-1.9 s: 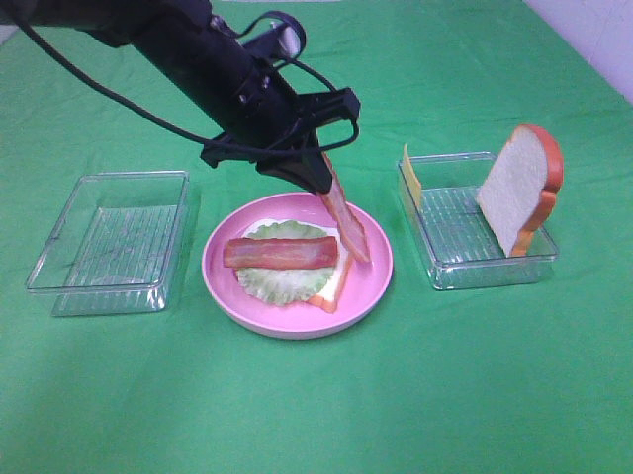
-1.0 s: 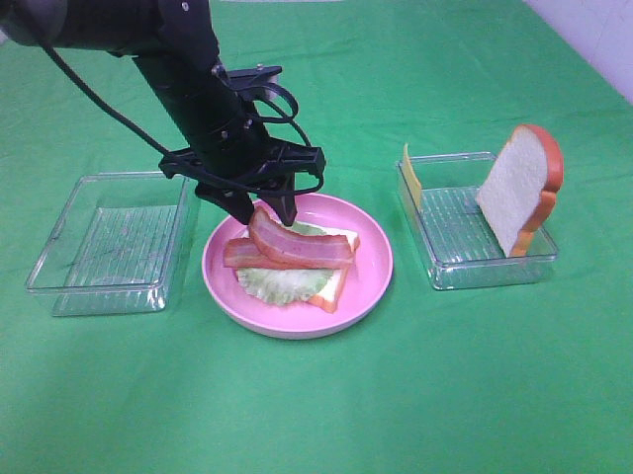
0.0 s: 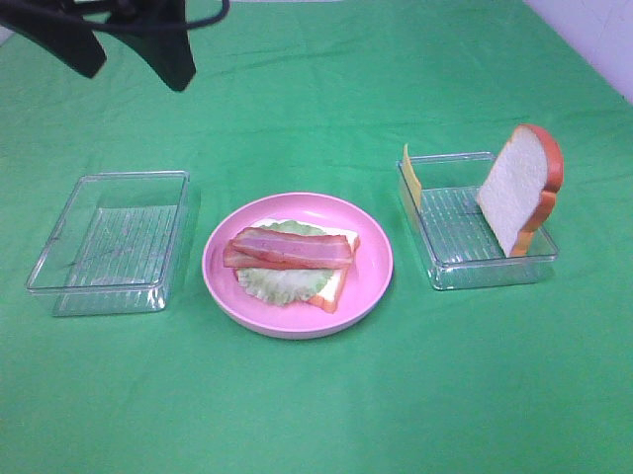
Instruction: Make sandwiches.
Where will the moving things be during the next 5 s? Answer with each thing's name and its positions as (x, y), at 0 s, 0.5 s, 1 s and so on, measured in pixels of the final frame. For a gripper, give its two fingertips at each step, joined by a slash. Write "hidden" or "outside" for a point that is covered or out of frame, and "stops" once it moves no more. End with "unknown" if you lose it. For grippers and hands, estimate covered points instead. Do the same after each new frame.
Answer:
right gripper: outside outside outside outside outside outside (395, 142)/(452, 129) (385, 136)/(438, 131) (391, 157)/(435, 159) (401, 178)/(425, 177) (409, 162)/(415, 161)

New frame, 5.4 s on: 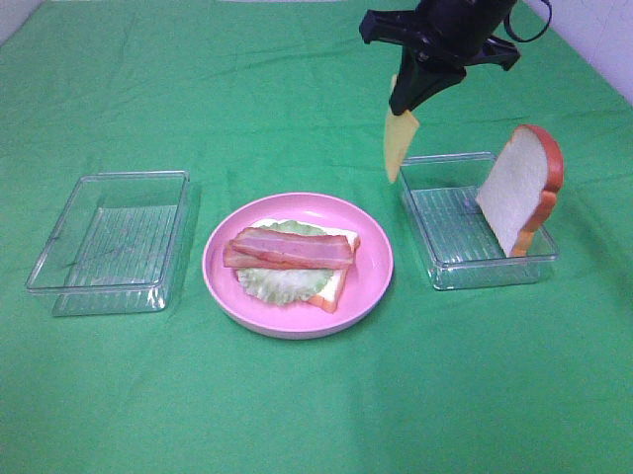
yellow cheese slice: (399, 133) (297, 175) (281, 202) (286, 225) (290, 239) (293, 246) stops
white bread slice: (520, 190) (520, 190) (520, 190) (520, 190) (520, 190) (520, 190) (520, 190) (520, 190) (520, 190) (523, 182) (470, 168)
right gripper: (395, 114)/(401, 113) (292, 156)/(298, 156) (285, 185)/(291, 185) (301, 212)/(307, 211) (311, 219)/(341, 212) (352, 195)/(410, 185) (464, 132)/(532, 126) (510, 136)/(580, 130) (518, 167)/(570, 159) (529, 167)/(559, 157) (483, 152)/(510, 148)

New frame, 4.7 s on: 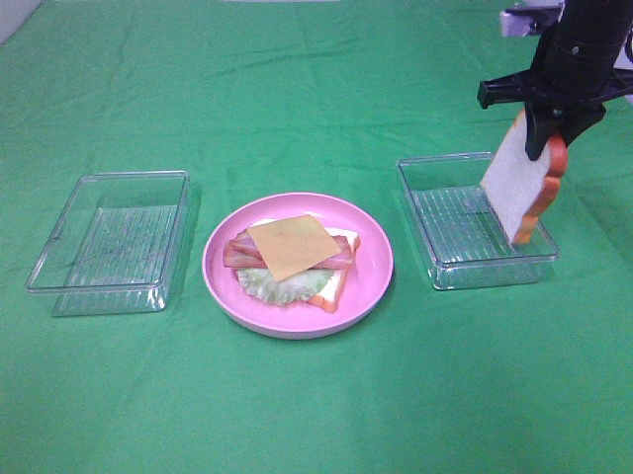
white bread slice: (524, 176) (443, 164) (361, 152) (317, 195) (279, 234) (286, 247) stops
right gripper: (532, 160)/(559, 150) (458, 149)/(486, 147) (385, 137)/(413, 143) (339, 182)/(366, 191) (299, 222)/(328, 237) (299, 234)/(347, 263) (331, 256)/(383, 272) (423, 207)/(487, 205) (548, 259)/(621, 253) outside outside

